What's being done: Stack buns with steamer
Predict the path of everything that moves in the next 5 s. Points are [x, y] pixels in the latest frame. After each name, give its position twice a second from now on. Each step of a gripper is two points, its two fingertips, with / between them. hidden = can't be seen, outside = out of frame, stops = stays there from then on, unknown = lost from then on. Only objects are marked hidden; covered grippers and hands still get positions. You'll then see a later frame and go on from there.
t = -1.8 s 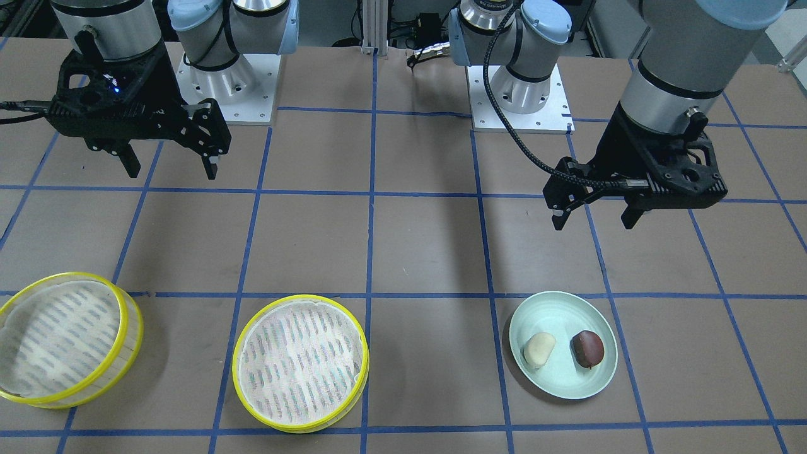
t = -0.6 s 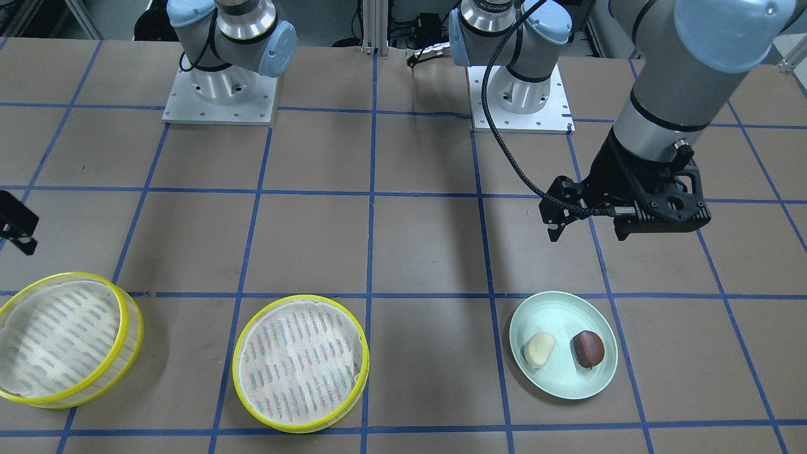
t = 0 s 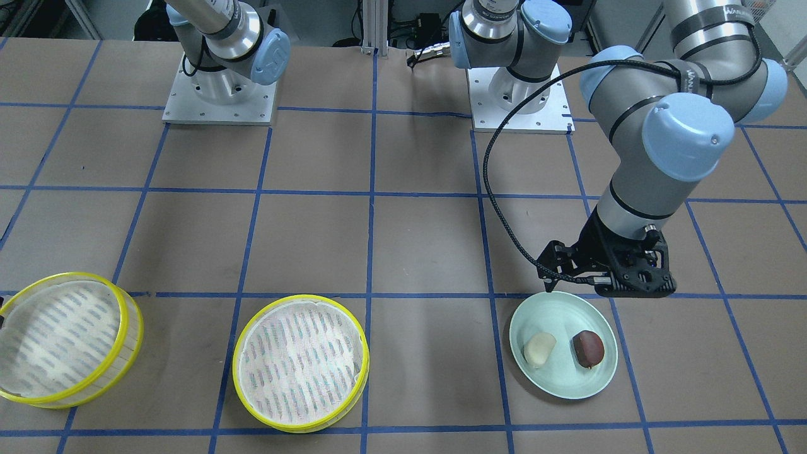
yellow-rimmed steamer tray: [66, 339] [66, 339] [66, 339] [65, 338] [65, 334] [64, 330] [74, 329] [86, 329] [111, 333] [139, 338] [178, 342]
white bun: [540, 349] [540, 349] [540, 349] [530, 352] [487, 365] [444, 377] [392, 370] [337, 355] [326, 351] [328, 351] hidden
robot's left gripper: [604, 289]/[550, 288] [595, 331]/[543, 318] [578, 354]/[531, 333] [561, 358]/[532, 344] [555, 369]/[548, 366] [471, 380]/[465, 379] [364, 363]/[360, 361] [334, 351]/[323, 348] [350, 351]/[307, 338] [355, 361]/[304, 344] [470, 378]/[416, 370]
robot's right gripper: outside [15, 342]/outside [18, 343]/outside [10, 346]/outside [9, 344]/[5, 344] outside outside [19, 332]/[14, 332] [33, 331]/[28, 332] [54, 331]/[49, 331] [129, 332]/[124, 331]

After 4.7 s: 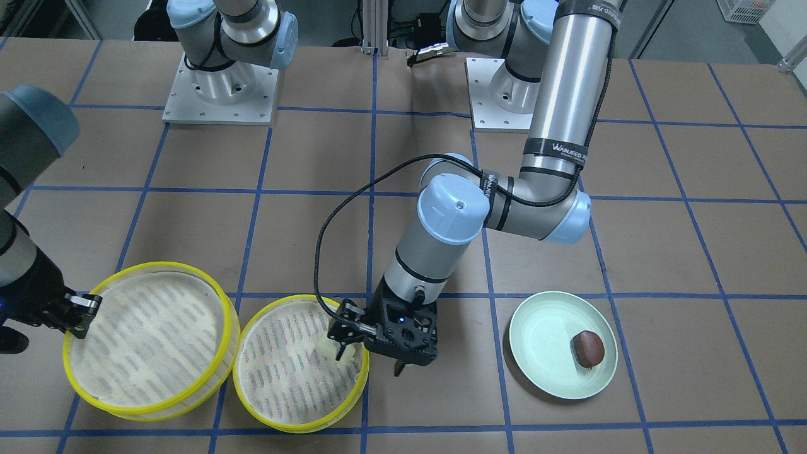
yellow-rimmed steamer tray: [151, 340] [201, 343] [250, 346] [289, 348] [291, 350] stops
brown bun: [588, 348] [588, 348] [588, 348] [588, 348] [588, 348] [589, 351] [592, 355] [595, 358] [588, 356] [581, 354] [531, 347]
robot's left gripper: [391, 371]/[338, 357] [542, 378]/[488, 371] [616, 368]/[565, 361] [619, 360]/[571, 350] [613, 357]/[567, 348] [606, 357]/[567, 349] [594, 358]/[584, 356] [618, 365]/[610, 364] [611, 361]/[606, 361] [586, 356]/[580, 356] [562, 352]/[556, 353]
robot's right gripper: [83, 332]/[78, 332] [170, 329]/[165, 329] [222, 329]/[217, 328] [229, 331]/[224, 330] [231, 332]/[226, 331] [232, 332]/[227, 331] [231, 336]/[227, 335] [232, 340]/[227, 340] [232, 338]/[228, 338] [233, 337]/[228, 336] [241, 337]/[222, 333]

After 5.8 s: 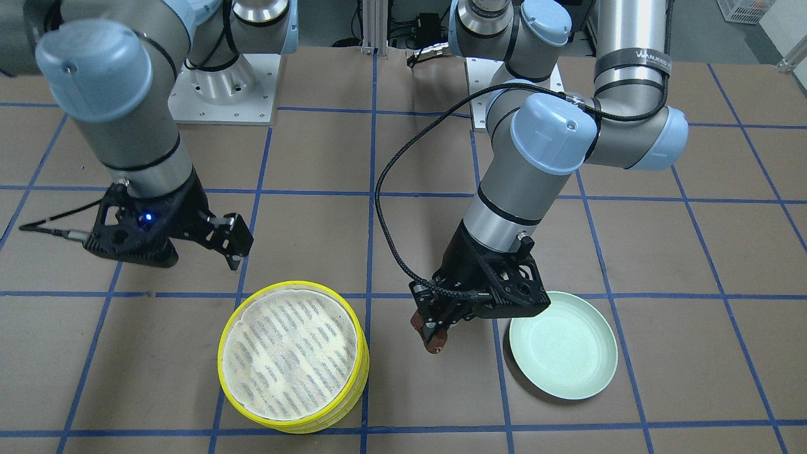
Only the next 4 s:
brown bun: [430, 334] [360, 332] [336, 343] [318, 355] [308, 363] stops
robot's left gripper: [437, 336]/[431, 336] [365, 337]/[359, 337] [322, 340]/[315, 339] [344, 333]/[296, 330] [445, 325]/[389, 323] [558, 264]/[497, 267] [569, 209]/[507, 209] [566, 200]/[505, 198] [574, 199]/[515, 199]
robot's right gripper: [236, 267]/[176, 259] [228, 178]/[162, 174] [229, 151]/[162, 152] stops

